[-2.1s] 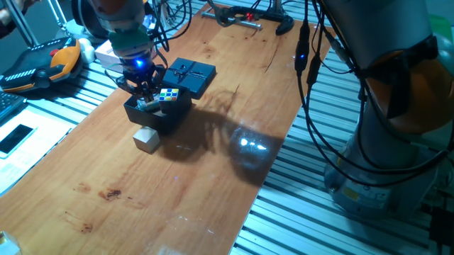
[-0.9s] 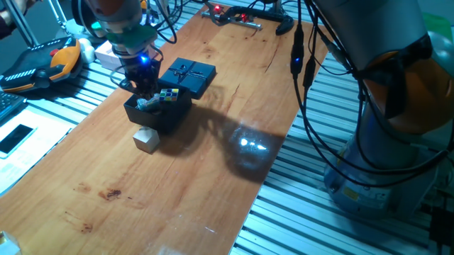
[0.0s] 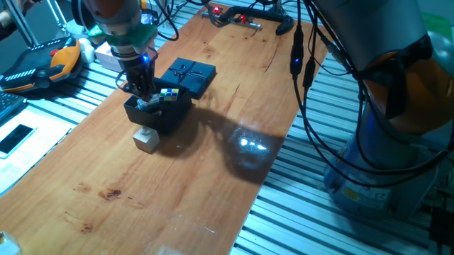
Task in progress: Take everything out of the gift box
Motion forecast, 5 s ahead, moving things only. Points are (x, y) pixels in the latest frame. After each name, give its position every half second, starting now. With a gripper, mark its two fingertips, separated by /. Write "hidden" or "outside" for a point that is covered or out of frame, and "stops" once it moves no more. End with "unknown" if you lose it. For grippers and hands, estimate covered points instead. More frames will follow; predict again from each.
plastic-wrapped packet: (149, 104) (149, 104) (149, 103) (149, 103) (149, 103) (149, 103) (150, 103) (149, 102) (148, 99) (148, 95) (148, 93)
gripper: (149, 101)/(149, 101) (149, 101)/(149, 101) (148, 101)/(149, 98) (145, 103)/(149, 91) (147, 104)/(150, 91) (148, 107)/(151, 94) (148, 109)/(151, 97) (148, 106)/(149, 100) (147, 104)/(148, 99) (145, 101)/(147, 95) (146, 96)/(148, 90)

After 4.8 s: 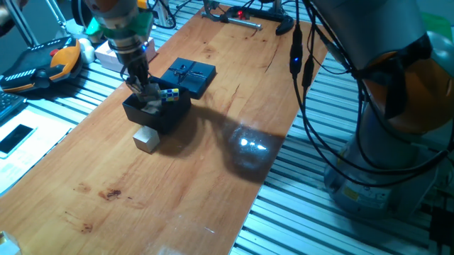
plastic-wrapped packet: (148, 93) (150, 92) (148, 99) (146, 107) (144, 111) (143, 113) (140, 124) (135, 140) (134, 147) (133, 154) (132, 157)
gripper: (146, 98)/(147, 92) (147, 95)/(150, 89) (143, 98)/(147, 92) (140, 108)/(146, 102) (139, 112)/(146, 107) (140, 112)/(146, 107) (134, 124)/(141, 119) (129, 142)/(136, 136) (128, 153)/(135, 147) (128, 156)/(135, 150) (126, 158)/(138, 148)

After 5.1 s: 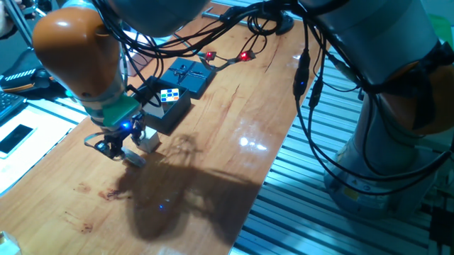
gripper: (125, 158)/(138, 147) (124, 158)/(139, 145) (123, 138)/(140, 125) (131, 117)/(147, 105) (143, 107)/(160, 96) (146, 106)/(163, 95) (148, 103)/(164, 91) (150, 100)/(169, 90) (155, 101)/(176, 93) (155, 102)/(181, 93) (156, 104)/(182, 97)

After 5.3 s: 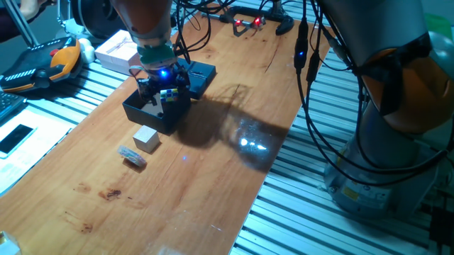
Rubik's cube: (170, 101) (168, 102) (166, 103) (165, 102) (162, 99) (155, 94) (144, 89) (134, 96) (126, 111) (121, 121) (121, 121)
gripper: (156, 105)/(182, 97) (155, 107)/(181, 100) (156, 108)/(179, 101) (157, 108)/(176, 102) (155, 105)/(173, 99) (149, 96)/(167, 90) (138, 90)/(158, 84) (124, 101)/(145, 94) (114, 123)/(136, 117) stops

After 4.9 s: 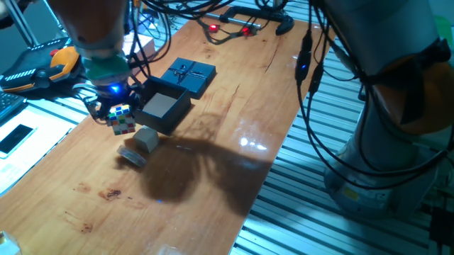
Rubik's cube: (122, 120) (118, 124) (115, 129) (116, 132) (117, 134) stops
gripper: (113, 126)/(134, 119) (111, 126)/(133, 119) (104, 132)/(125, 125) (105, 138)/(126, 130) (108, 141)/(128, 133) (109, 142)/(129, 134) (107, 142)/(132, 132) (110, 131)/(138, 120) (122, 122)/(143, 111) (137, 116)/(147, 111) (148, 107)/(149, 107)

